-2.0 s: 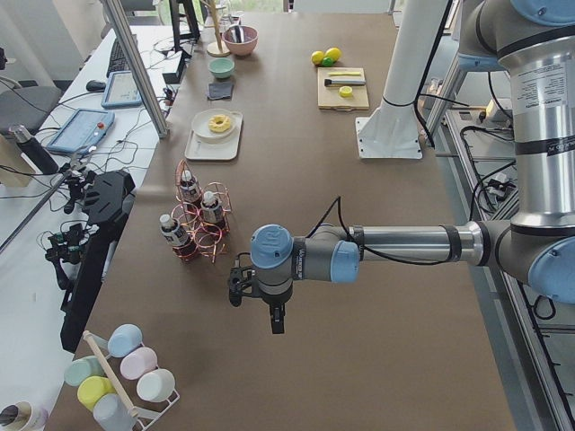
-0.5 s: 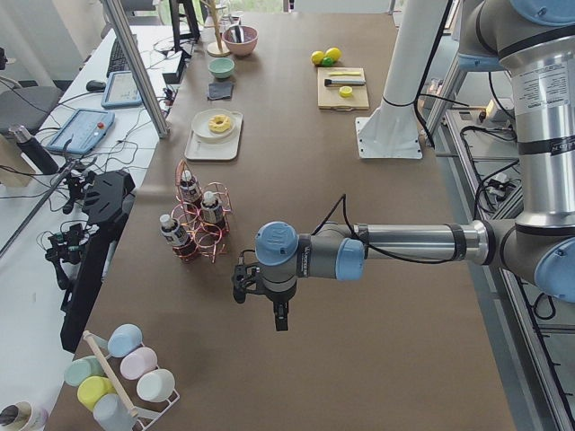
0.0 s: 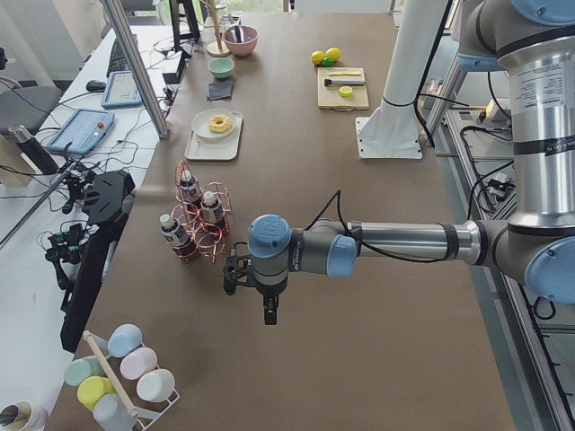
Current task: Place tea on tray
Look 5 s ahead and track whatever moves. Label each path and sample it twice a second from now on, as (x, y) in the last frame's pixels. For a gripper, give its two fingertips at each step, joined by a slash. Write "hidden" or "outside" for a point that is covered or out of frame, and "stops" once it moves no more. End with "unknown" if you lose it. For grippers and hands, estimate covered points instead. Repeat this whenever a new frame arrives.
robot's left gripper: (271, 318)/(273, 286) (268, 304)/(271, 272) (240, 268)/(250, 238) (216, 233)/(226, 206) (216, 209)/(226, 188) (207, 204)/(216, 184) (203, 207)/(212, 187) (204, 204)/(212, 188) (205, 204)/(212, 190) (205, 204)/(211, 191) (205, 192)/(209, 185)
robot's right gripper: (293, 12)/(293, 5) (293, 12)/(293, 5) (290, 11)/(289, 3) (283, 9)/(280, 1) (280, 10)/(276, 2) stops

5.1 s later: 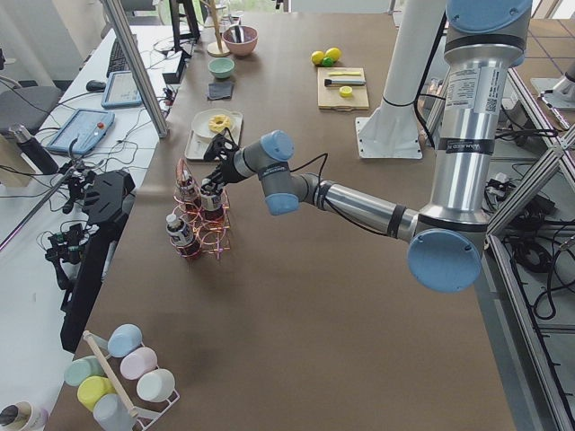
tea bottle with white cap: (211, 200) (214, 178) (217, 155) (234, 135) (260, 117) (274, 119) (284, 121) stops
robot's left gripper: (204, 189)/(208, 182) (192, 169)/(196, 161) (198, 137)/(203, 130) (227, 102)/(231, 96) (251, 98)/(254, 93) (270, 101)/(273, 97) (279, 103)/(282, 98) (279, 102)/(286, 91) (270, 107)/(279, 92) (248, 154)/(261, 137) (236, 222)/(252, 202)
robot's right gripper: (278, 12)/(274, 4) (278, 12)/(274, 4) (278, 11)/(274, 3) (276, 11)/(270, 2) (267, 20)/(259, 13) (263, 30)/(254, 23) (264, 33)/(254, 26) (264, 33)/(254, 26) (266, 37)/(256, 32) (277, 56)/(265, 51) (285, 81)/(272, 73)

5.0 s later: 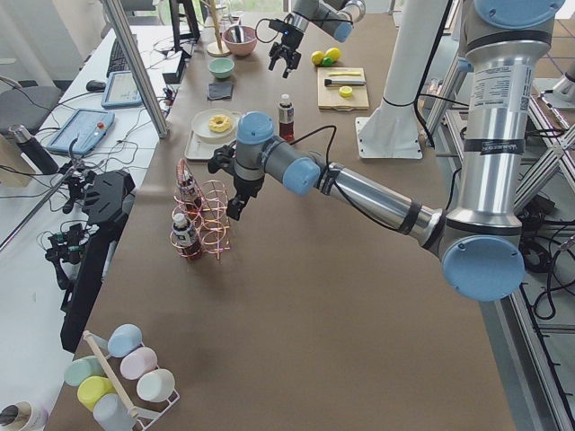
tea bottle with white cap: (286, 119) (286, 119) (285, 119) (283, 117) (281, 116) (268, 115) (240, 117) (219, 119) (216, 124) (212, 128) (211, 130)
robot's left gripper: (236, 217)/(253, 197) (237, 245)/(253, 222) (236, 246)/(253, 223) (236, 246)/(253, 223) (236, 245)/(253, 222) (236, 244)/(253, 221) (235, 243)/(252, 219) stops
robot's right gripper: (284, 79)/(271, 71) (289, 97)/(277, 87) (290, 103)/(279, 93) (291, 105)/(281, 96) (287, 103)/(282, 100) (273, 92)/(269, 88) (243, 89)/(240, 85) (213, 104)/(211, 99) (206, 112)/(204, 107) stops

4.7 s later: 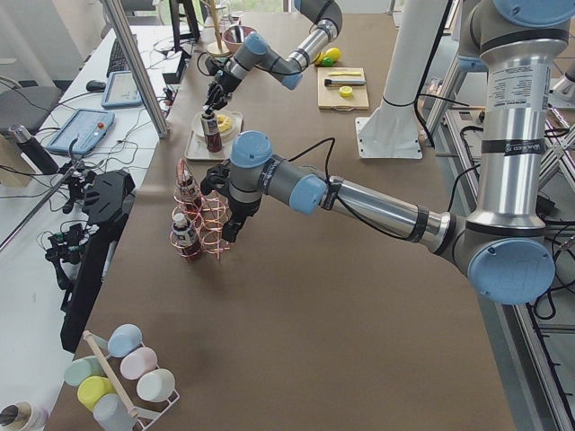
robot's left gripper: (232, 240)/(249, 217) (233, 240)/(250, 217) (235, 239)/(252, 215) (247, 253)/(260, 226) (268, 292)/(276, 262) (276, 320)/(287, 290) (280, 327)/(290, 296) (281, 334)/(290, 302) stops
robot's right gripper: (207, 113)/(205, 109) (207, 112)/(205, 105) (210, 97)/(209, 89) (236, 64)/(238, 58) (268, 37)/(269, 31) (293, 22)/(293, 14) (296, 5)/outside stops

